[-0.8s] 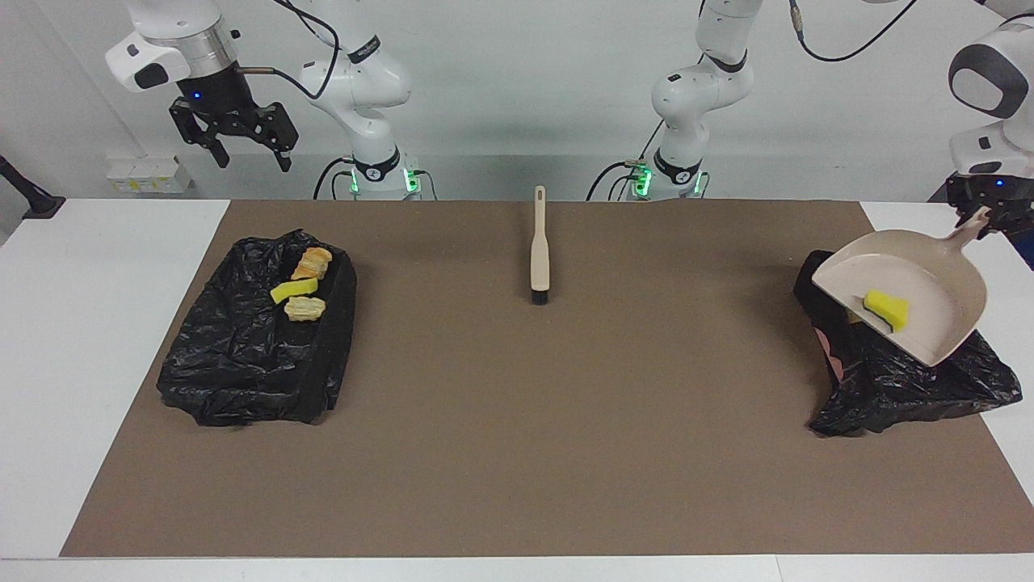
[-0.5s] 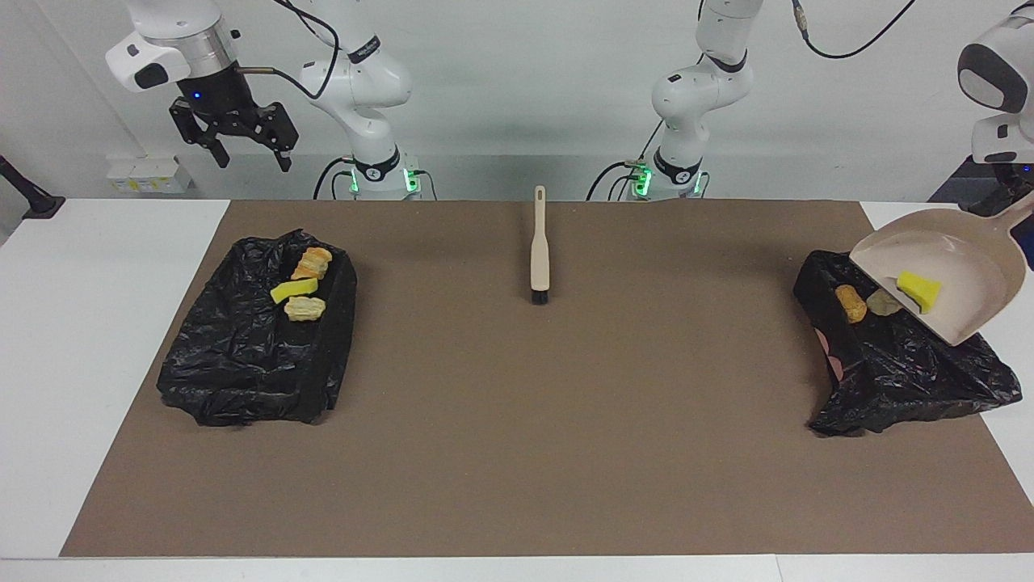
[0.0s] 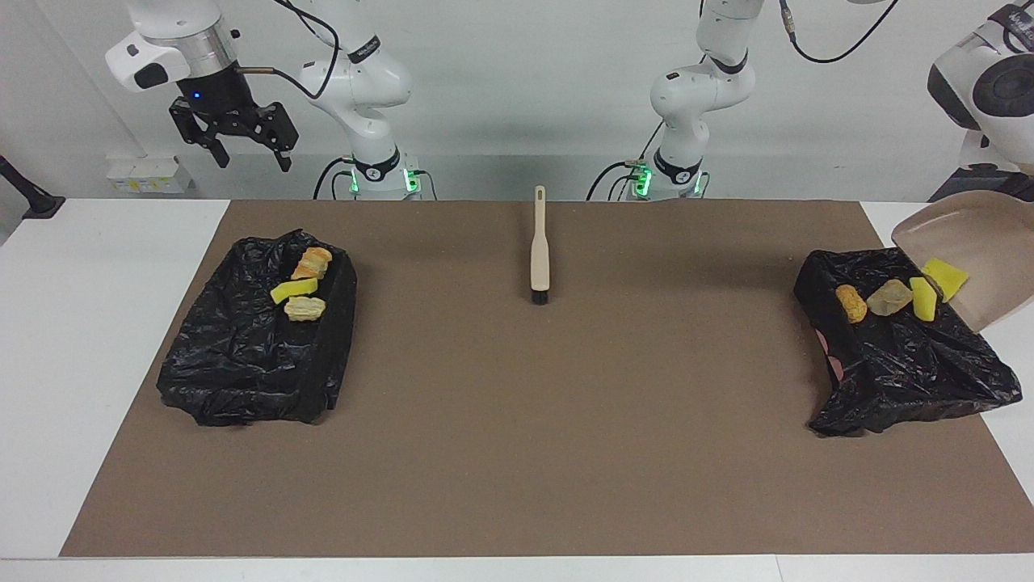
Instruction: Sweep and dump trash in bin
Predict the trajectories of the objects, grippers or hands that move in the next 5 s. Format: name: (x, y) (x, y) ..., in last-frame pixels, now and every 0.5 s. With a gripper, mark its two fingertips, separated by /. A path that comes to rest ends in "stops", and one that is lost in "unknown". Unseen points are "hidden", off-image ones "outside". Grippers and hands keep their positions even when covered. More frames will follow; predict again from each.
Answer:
beige dustpan: (977, 254) (992, 243) (929, 285) (835, 321) (727, 343) (643, 352) (590, 382) (551, 397) (549, 406) stops
yellow sponge wedge: (945, 278) (923, 329) hidden (923, 330) stops
robot's left gripper: outside outside (997, 205)/(1017, 215) (854, 249)/(874, 253) (716, 266)/(734, 268) (631, 269)/(648, 271) (574, 310)/(590, 311) (542, 326)/(557, 327) (543, 337)/(560, 338) (542, 340)/(588, 337) (630, 349)/(678, 342)

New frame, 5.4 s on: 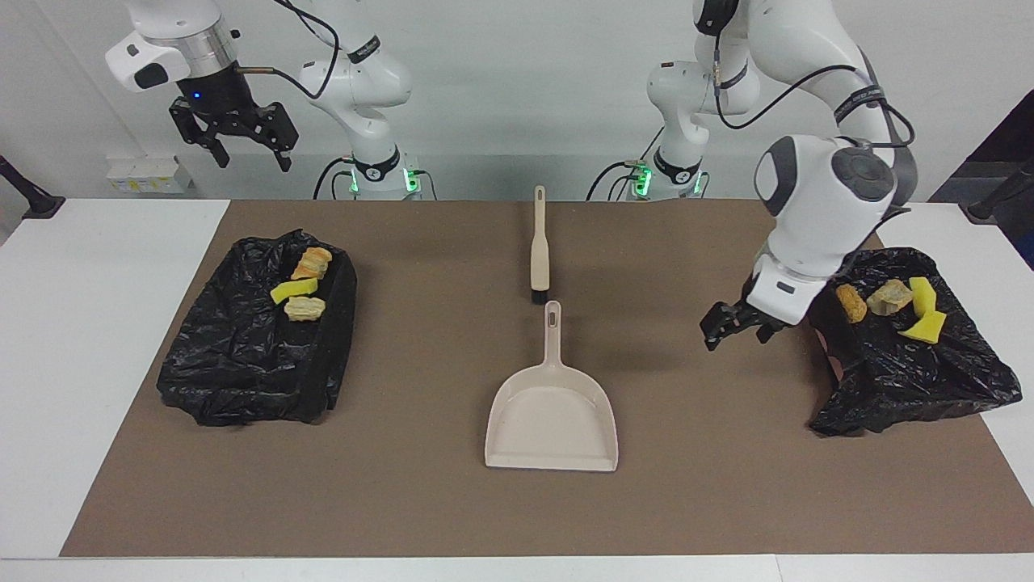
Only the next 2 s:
robot's left gripper: (709, 347)/(757, 340) (791, 308)/(841, 309) (811, 259)/(864, 264) (811, 209)/(867, 212) (799, 204)/(855, 208)

